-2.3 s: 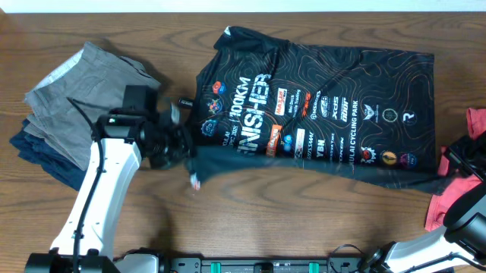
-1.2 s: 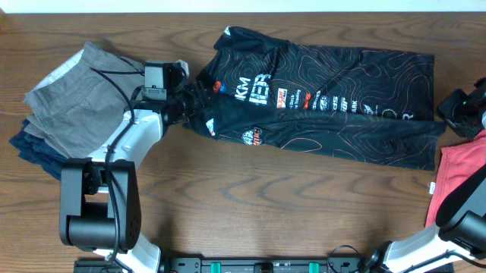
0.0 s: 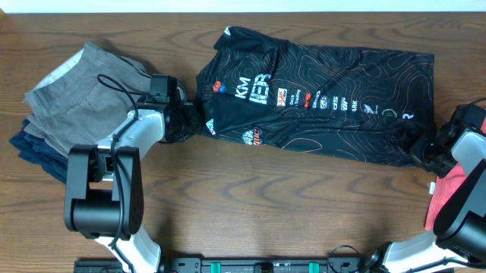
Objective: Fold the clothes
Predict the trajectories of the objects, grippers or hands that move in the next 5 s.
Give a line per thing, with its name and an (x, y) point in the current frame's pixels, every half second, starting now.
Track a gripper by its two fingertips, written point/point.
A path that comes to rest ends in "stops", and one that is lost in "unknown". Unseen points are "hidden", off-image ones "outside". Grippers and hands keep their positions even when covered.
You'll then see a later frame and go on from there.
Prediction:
black printed jersey: (315, 99) (309, 118) (304, 130) (300, 131) stops
robot's left gripper: (197, 130)/(202, 127) (193, 155)/(194, 154) (184, 176)/(184, 175) (163, 175)/(193, 154) (174, 73)/(208, 68) (190, 53)/(219, 53) (215, 59)/(244, 62) (226, 64)/(231, 64) (233, 84)/(235, 83) stops
robot's right gripper: (417, 161)/(417, 161) (420, 179)/(420, 179) (424, 185)/(424, 185) (426, 136)/(441, 151) (392, 128)/(412, 140) (390, 130)/(410, 142) (390, 130)/(410, 142) (393, 132)/(408, 141) (387, 114)/(406, 123) (397, 69)/(420, 77) (400, 76)/(420, 84)

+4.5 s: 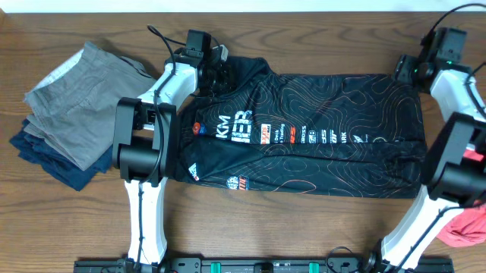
black printed jersey: (299, 132) (299, 132) (299, 133) (298, 143) (297, 154) stops
robot's left gripper: (234, 86)/(237, 86) (234, 86)/(237, 86) (231, 80)/(232, 80) (221, 80)/(222, 80) (195, 117)/(195, 117) (196, 124)/(196, 123) stops
robot's right gripper: (397, 69)/(420, 77) (400, 76)/(420, 84) (411, 83)/(411, 83) (424, 96)/(426, 97) (435, 128)/(436, 129) (412, 124)/(422, 129) (387, 118)/(405, 126) (387, 118)/(401, 124) (390, 118)/(398, 122) (394, 120)/(394, 121) (413, 119)/(413, 119)

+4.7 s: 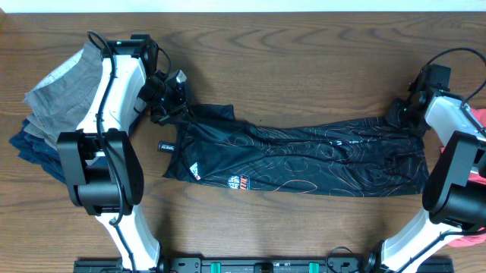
robot's left gripper: (196, 121)/(197, 121) (196, 127)/(197, 126) (198, 140)/(199, 140) (195, 158)/(196, 158) (181, 162)/(197, 158) (203, 142)/(219, 138) (233, 132)/(254, 133) (240, 139)/(252, 140) (242, 144)/(242, 144) (270, 156)/(271, 156) (278, 155)/(282, 156)
robot's right gripper: (394, 123)/(394, 123) (432, 119)/(432, 119) (447, 147)/(447, 147) (445, 152)/(445, 152) (436, 157)/(450, 165) (423, 150)/(441, 161) (418, 148)/(437, 160) stops

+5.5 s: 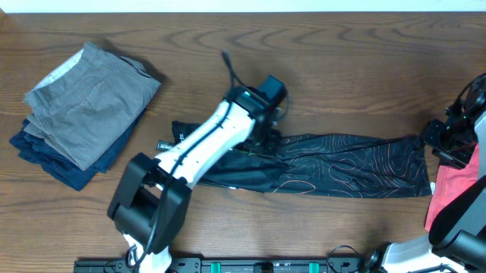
black printed jersey: (298, 163) (298, 163) (298, 163) (298, 163) (299, 159) (287, 159) (272, 159) (270, 159) stops
robot's left gripper: (260, 155)/(270, 157) (219, 142)/(229, 140) (211, 140)/(221, 138) stops
robot's right gripper: (415, 148)/(440, 162) (406, 157)/(437, 170) (404, 160)/(434, 172) (403, 164)/(422, 171) (417, 157)/(417, 157) (385, 143)/(385, 143) (326, 147)/(326, 147) (303, 151)/(303, 151) (290, 151)/(297, 150) (311, 155)/(322, 153) (310, 172)/(316, 172)

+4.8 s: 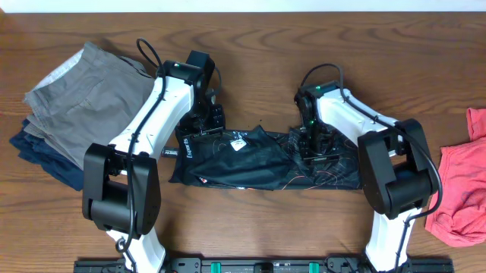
robot's left gripper: (211, 140)/(221, 138) (211, 140)/(221, 138) (211, 140)/(221, 138) (208, 141)/(223, 138) (206, 142)/(225, 138) (206, 142)/(225, 138) (206, 142)/(225, 138) (206, 142)/(225, 138) (202, 144)/(225, 140) (175, 137)/(204, 136) (171, 157)/(198, 156)
robot's right gripper: (312, 172)/(323, 171) (311, 173)/(311, 173) (298, 182)/(298, 182) (288, 185)/(292, 184) (289, 137)/(322, 133) (278, 144)/(305, 141) (292, 153)/(297, 153) (292, 156)/(295, 156) (285, 158)/(304, 156) (308, 141)/(344, 139) (311, 141)/(348, 139)

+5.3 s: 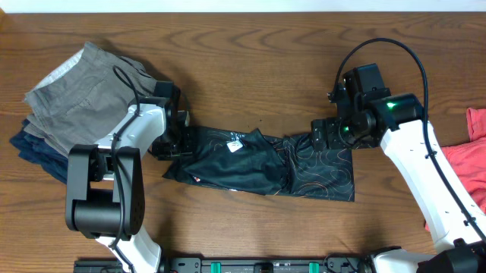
black printed jersey: (263, 164) (262, 165) (267, 166) (272, 167) (278, 167) (284, 167) (287, 167) (287, 167) (289, 166) stops
robot's left gripper: (180, 158)/(194, 158) (182, 159)/(183, 159) (182, 137)/(183, 137) (272, 145)/(273, 145) (309, 155)/(309, 156) (316, 148)/(317, 148) (296, 154)/(318, 160) (215, 123)/(241, 121) (225, 145)/(250, 144) (237, 148)/(263, 149) (240, 150)/(266, 151)
robot's right gripper: (311, 141)/(348, 139) (332, 135)/(372, 138) (359, 133)/(400, 142) (359, 134)/(400, 143) (359, 139)/(400, 147) (358, 139)/(399, 148) (351, 139)/(391, 146) (307, 144)/(339, 138) (315, 149)/(320, 148) (328, 161)/(357, 167) (317, 154)/(343, 157)

